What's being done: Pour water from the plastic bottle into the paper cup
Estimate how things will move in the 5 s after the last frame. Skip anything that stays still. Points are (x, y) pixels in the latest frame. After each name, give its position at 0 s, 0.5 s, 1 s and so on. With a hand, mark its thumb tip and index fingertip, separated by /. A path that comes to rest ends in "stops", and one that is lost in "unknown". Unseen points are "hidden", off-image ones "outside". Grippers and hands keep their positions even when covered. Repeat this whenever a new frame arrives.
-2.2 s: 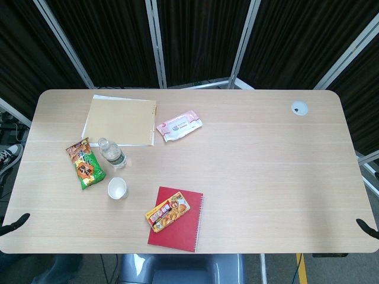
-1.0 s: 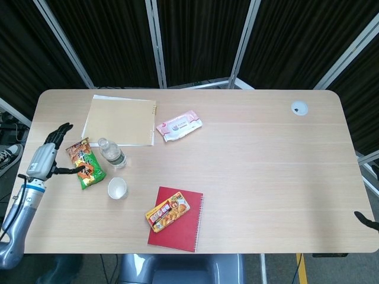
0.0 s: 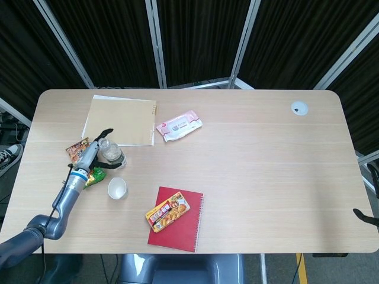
clear plastic water bottle: (113, 154) (115, 154) (117, 153) (116, 148) (106, 146) (87, 161) (82, 166) (82, 166) (82, 165) stops
left robot hand: (121, 164)/(113, 130) (128, 163)/(120, 132) (130, 158)/(125, 138) (128, 151)/(128, 145) (118, 153)/(119, 146) (91, 171)/(96, 155) (84, 177)/(91, 158) (83, 177)/(92, 158) (83, 176)/(94, 158) stops
right robot hand: (354, 209)/(368, 164) (355, 210)/(369, 165) (356, 211)/(371, 165) (356, 211)/(370, 166) (356, 212)/(372, 166) (357, 212)/(372, 166) (360, 212)/(376, 168) (362, 212)/(378, 170) stops

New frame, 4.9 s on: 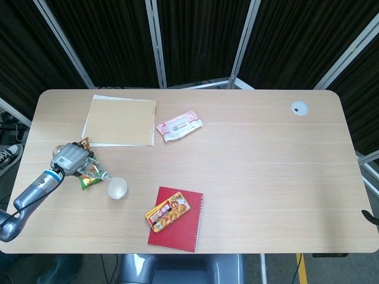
clear plastic water bottle: (81, 163) (80, 162) (81, 162) (82, 165) (96, 159) (128, 152) (157, 164) (161, 169) (162, 173) (161, 176) (159, 176)
left robot hand: (81, 175)/(93, 155) (80, 174)/(92, 155) (81, 174)/(94, 155) (83, 176)/(95, 157) (103, 170)/(108, 153) (141, 160)/(142, 153) (170, 171)/(169, 166) (173, 177)/(172, 170) (175, 182)/(174, 169) (173, 185)/(173, 154) (155, 182)/(154, 145)

